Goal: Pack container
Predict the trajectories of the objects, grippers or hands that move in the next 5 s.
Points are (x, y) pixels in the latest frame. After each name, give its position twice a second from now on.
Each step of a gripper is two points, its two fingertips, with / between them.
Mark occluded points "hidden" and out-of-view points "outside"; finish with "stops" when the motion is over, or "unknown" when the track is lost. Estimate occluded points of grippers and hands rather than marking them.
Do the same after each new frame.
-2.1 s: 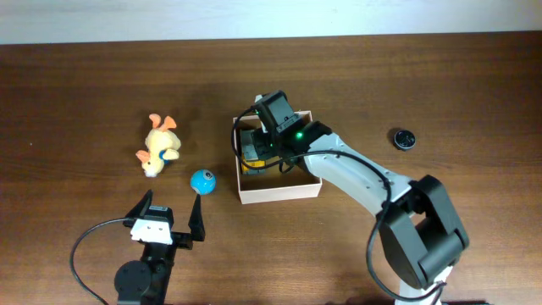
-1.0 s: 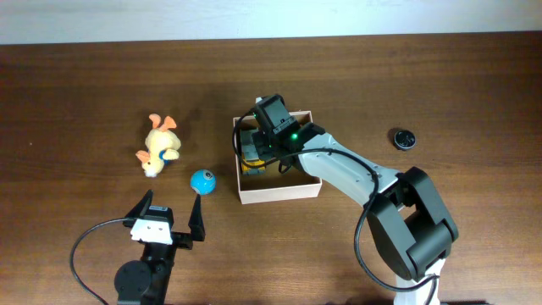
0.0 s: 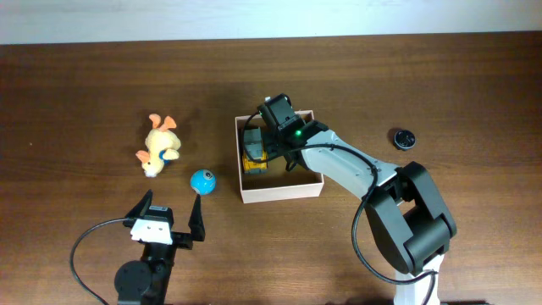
robot's right gripper: (281, 136)/(282, 136) (278, 128)/(278, 128) (286, 124)/(286, 124) (281, 129)/(281, 129) (271, 125)/(271, 125) (341, 112)/(341, 112) (388, 120)/(414, 125) (384, 144)/(412, 149) (387, 135)/(422, 141) (386, 133)/(419, 136) (400, 136)/(430, 142)

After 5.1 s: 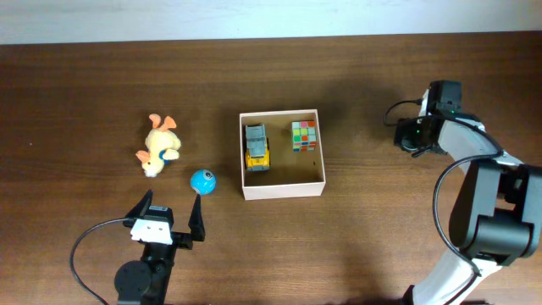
small black round cap: (409, 141) (410, 141) (409, 141) (405, 140) (383, 125) hidden hidden hidden hidden hidden hidden
robot's right gripper: (400, 137)/(430, 142) (402, 137)/(424, 141) (403, 137)/(419, 140) (396, 136)/(411, 139) (376, 120)/(391, 121) (328, 92)/(342, 89) (276, 119)/(290, 111) (271, 125)/(285, 117) (273, 133)/(286, 125) (273, 139)/(285, 132) (272, 142)/(284, 135)

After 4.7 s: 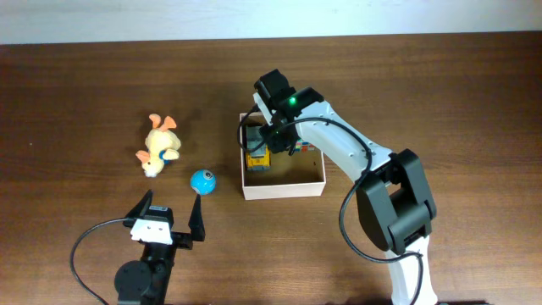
robot's right gripper: (273, 142)/(285, 134) (271, 142)/(284, 133) (270, 142)/(285, 133) (272, 141)/(283, 134) (272, 141)/(284, 133) (271, 141)/(285, 131) (269, 141)/(287, 128) (274, 141)/(285, 133) (274, 130)/(285, 123) (284, 108)/(297, 101) (386, 86)/(411, 90)

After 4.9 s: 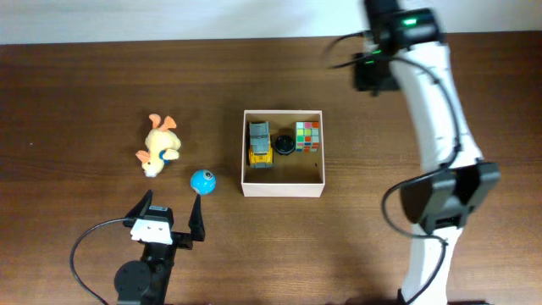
yellow plush duck: (158, 147) (158, 147) (158, 147) (158, 147) (158, 147) (158, 147) (159, 147) (159, 147) (167, 136) (180, 116) (218, 133)
robot's left gripper: (152, 191)/(197, 195) (152, 190)/(197, 195) (157, 186)/(202, 195) (140, 144)/(188, 153) (159, 133)/(200, 141) (130, 126)/(172, 129) (133, 136)/(172, 141) (153, 140)/(174, 145) (156, 145)/(170, 147) (179, 106)/(194, 111) (273, 133)/(282, 146)
robot's right gripper: (366, 85)/(384, 86) (413, 91)/(453, 109) stops

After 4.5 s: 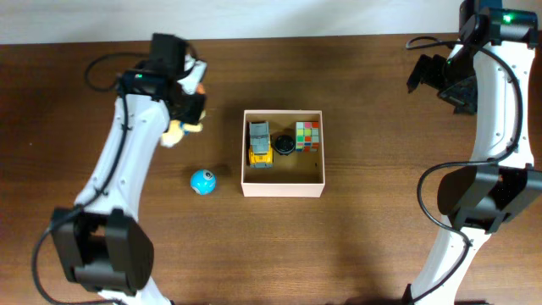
yellow plush duck: (180, 116) (218, 133) (255, 149) (293, 166) (292, 171) (291, 175) stops
robot's left gripper: (179, 106)/(194, 111) (273, 133)/(282, 146) (289, 145)/(294, 160) (297, 156)/(301, 170) (299, 166)/(303, 179) (297, 160)/(305, 189) (296, 156)/(304, 186) (294, 123)/(310, 162) (185, 96)/(227, 106) (178, 137)/(218, 140) (183, 177)/(221, 177)

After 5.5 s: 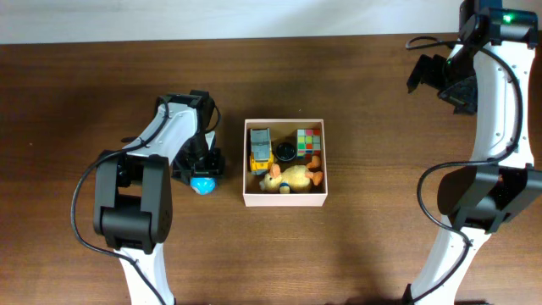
blue toy ball: (202, 181) (202, 180) (202, 140) (243, 142) (259, 159) (257, 179) (254, 184) stops
robot's left gripper: (191, 184)/(218, 184) (195, 182)/(216, 181) (194, 140)/(216, 140) (238, 130)/(259, 137) (263, 147)/(279, 162) (255, 170)/(271, 188) (261, 153)/(281, 175) (245, 87)/(280, 117) (125, 64)/(177, 73) (98, 69)/(151, 72) (98, 68)/(151, 70)

